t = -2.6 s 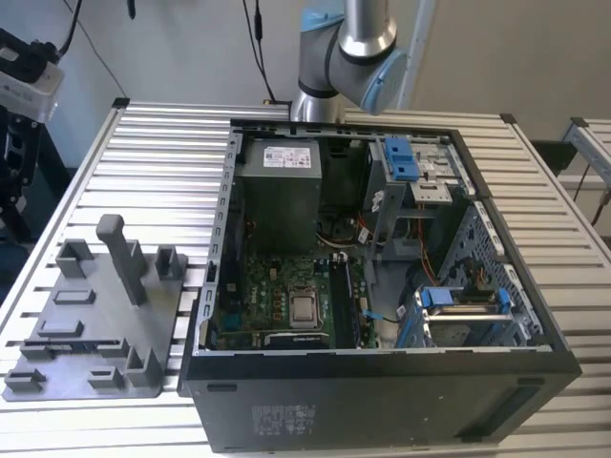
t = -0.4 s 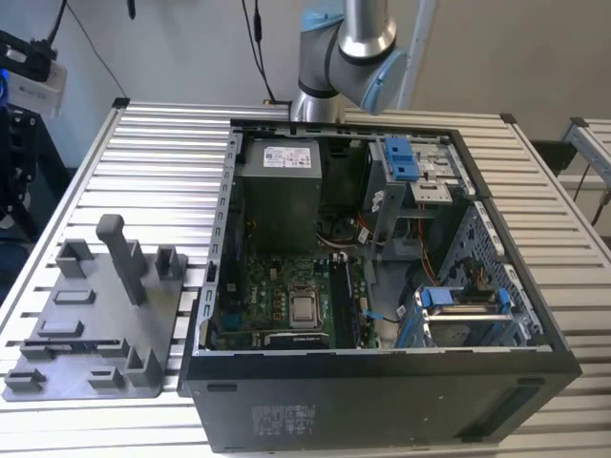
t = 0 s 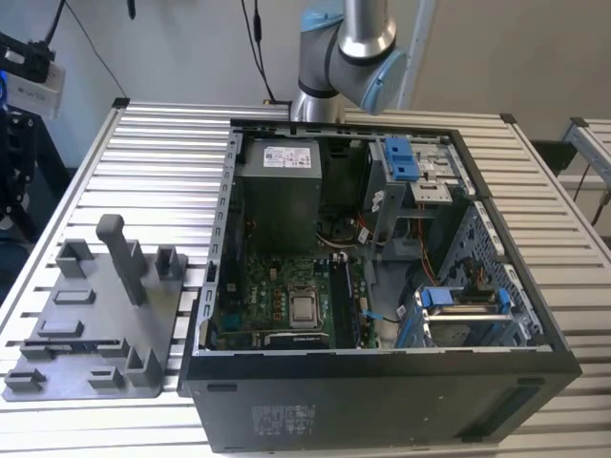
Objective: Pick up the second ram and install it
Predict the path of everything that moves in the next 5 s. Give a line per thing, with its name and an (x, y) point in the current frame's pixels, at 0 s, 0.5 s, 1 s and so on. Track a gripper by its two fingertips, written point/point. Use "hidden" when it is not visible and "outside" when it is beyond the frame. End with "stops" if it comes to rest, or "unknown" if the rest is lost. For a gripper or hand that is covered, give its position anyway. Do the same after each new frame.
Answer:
black robot gripper: (35, 236)/(32, 239) (34, 238)/(32, 241) (35, 238)/(32, 241) (36, 238)/(33, 241) (39, 232)/(29, 246) (41, 226)/(25, 250) (44, 220)/(21, 255) stops

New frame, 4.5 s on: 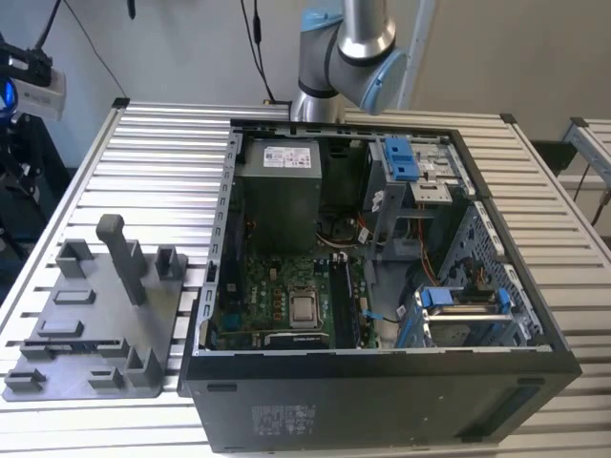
black robot gripper: (45, 222)/(23, 257) (45, 224)/(24, 257) (47, 226)/(25, 260) (49, 232)/(27, 265) (51, 237)/(29, 271) (54, 242)/(33, 277) (57, 248)/(36, 282) (59, 253)/(39, 287) (61, 258)/(42, 291) stops

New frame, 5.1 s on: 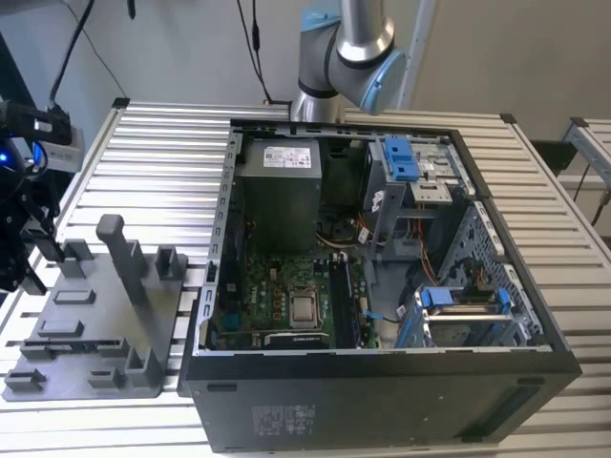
black robot gripper: (62, 260)/(44, 293) (64, 263)/(46, 296) (66, 267)/(49, 299) (68, 271)/(50, 303) (70, 275)/(52, 307) (71, 279)/(55, 312) (73, 284)/(57, 316) (73, 289)/(58, 322) (74, 293)/(59, 327) (74, 298)/(59, 330) (74, 302)/(60, 334)

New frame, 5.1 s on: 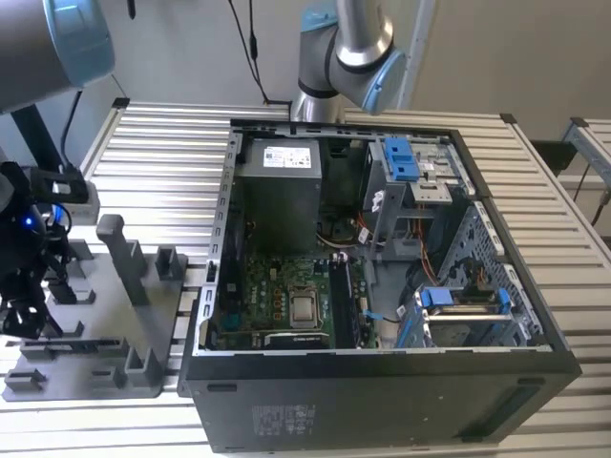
black robot gripper: (74, 302)/(60, 335) (75, 306)/(62, 339) (76, 310)/(64, 342) (77, 313)/(66, 346) (78, 317)/(67, 349) (79, 320)/(69, 353) (81, 323)/(70, 355) (82, 326)/(71, 358) (83, 329)/(72, 361) stops

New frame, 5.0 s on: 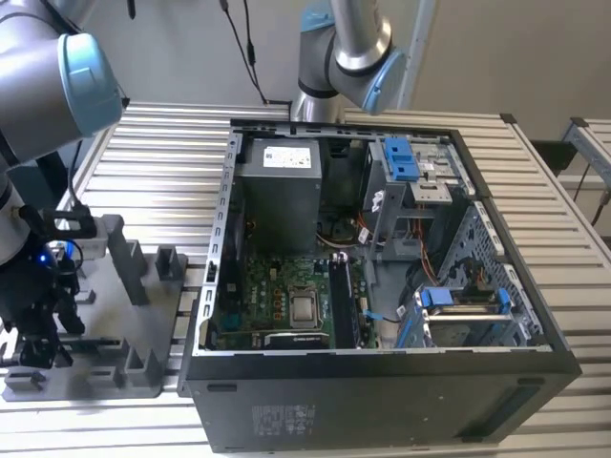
black robot gripper: (82, 332)/(71, 364) (81, 336)/(72, 362) (80, 340)/(73, 359) (79, 343)/(74, 356) (77, 347)/(75, 353) stops

